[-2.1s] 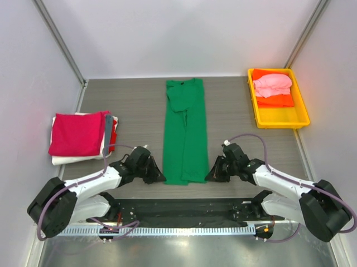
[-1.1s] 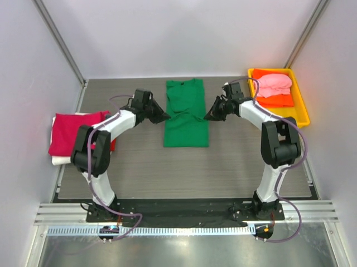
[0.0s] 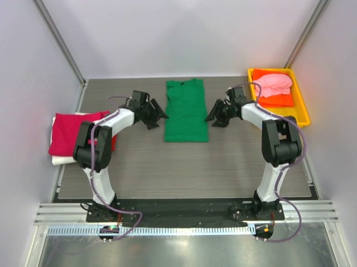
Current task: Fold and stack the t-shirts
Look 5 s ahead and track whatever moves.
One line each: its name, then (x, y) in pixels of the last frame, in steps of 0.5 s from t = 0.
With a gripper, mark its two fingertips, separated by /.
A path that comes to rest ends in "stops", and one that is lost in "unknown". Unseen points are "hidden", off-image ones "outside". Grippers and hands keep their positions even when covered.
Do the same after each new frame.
green t-shirt: (186, 111) (186, 111) (186, 111) (186, 111) (186, 118) (188, 135) (188, 139) (188, 138) (188, 137) (188, 134) (188, 131)
robot's left gripper: (160, 125)/(168, 118) (162, 143)/(170, 138) (164, 143)/(169, 138) (168, 140)/(169, 139) (168, 144)/(168, 144) (170, 164)/(170, 164) (168, 159)/(168, 159) (165, 143)/(165, 142) (167, 133)/(167, 133) (167, 122)/(167, 122) (154, 119)/(168, 111)
robot's right gripper: (205, 121)/(212, 125) (205, 138)/(211, 141) (205, 140)/(207, 141) (206, 141)/(206, 141) (206, 141)/(206, 141) (215, 158)/(215, 158) (217, 151)/(217, 151) (214, 139)/(214, 139) (213, 129)/(213, 129) (210, 117)/(210, 117) (203, 105)/(214, 109)

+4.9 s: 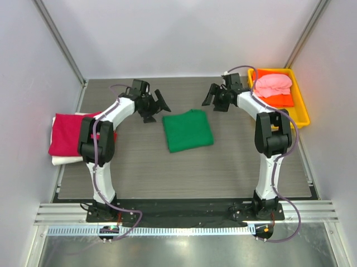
green t-shirt: (188, 131) (188, 131) (188, 131) (188, 131) (188, 131) (188, 131) (188, 131) (188, 131) (188, 131) (186, 132) (175, 136)
stack of folded t-shirts: (83, 137) (83, 137) (83, 137) (87, 136) (96, 135) (103, 134) stops
robot's left gripper: (157, 120)/(170, 111) (125, 119)/(137, 117) (116, 132)/(123, 134) (111, 138)/(112, 139) (123, 136)/(124, 136) (142, 127)/(160, 123) (159, 132)/(174, 127) (162, 125)/(173, 119) (164, 121)/(170, 118) (168, 121)/(168, 121) (159, 118)/(160, 118)
robot's right gripper: (202, 105)/(213, 110) (208, 111)/(216, 113) (205, 117)/(213, 119) (204, 118)/(214, 121) (203, 121)/(213, 125) (202, 120)/(210, 124) (196, 116)/(204, 120) (194, 114)/(202, 117) (195, 114)/(200, 115) (196, 119)/(196, 119) (192, 123)/(192, 123)

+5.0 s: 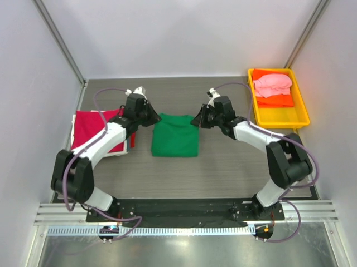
green t-shirt: (175, 136) (150, 135) (112, 138) (102, 139) (96, 138) (96, 133) (96, 132) (96, 132) (96, 132) (96, 132) (93, 133)
robot's left gripper: (159, 118)/(160, 118) (126, 117)/(127, 117) (79, 125)/(79, 125) (61, 124)/(61, 124) (66, 122)/(66, 122) (75, 112)/(76, 112) (67, 110)/(83, 100) (78, 99)/(98, 87) (138, 122)/(158, 118) (150, 137)/(157, 136) (138, 137)/(144, 137)
robot's right gripper: (192, 123)/(192, 123) (169, 118)/(169, 118) (126, 124)/(126, 124) (108, 127)/(108, 127) (109, 127)/(109, 127) (113, 115)/(113, 115) (116, 108)/(128, 107) (146, 111)/(159, 108) (200, 137)/(215, 135) (213, 146)/(228, 146) (214, 148)/(229, 149)

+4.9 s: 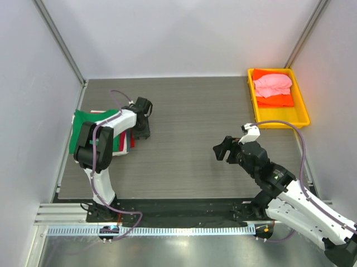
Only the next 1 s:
green t-shirt: (96, 132) (85, 136) (84, 136)
stack of folded t-shirts: (103, 134) (94, 136) (92, 137)
robot's left gripper: (140, 139)/(146, 138) (127, 136)/(132, 134) (142, 138)/(157, 135)

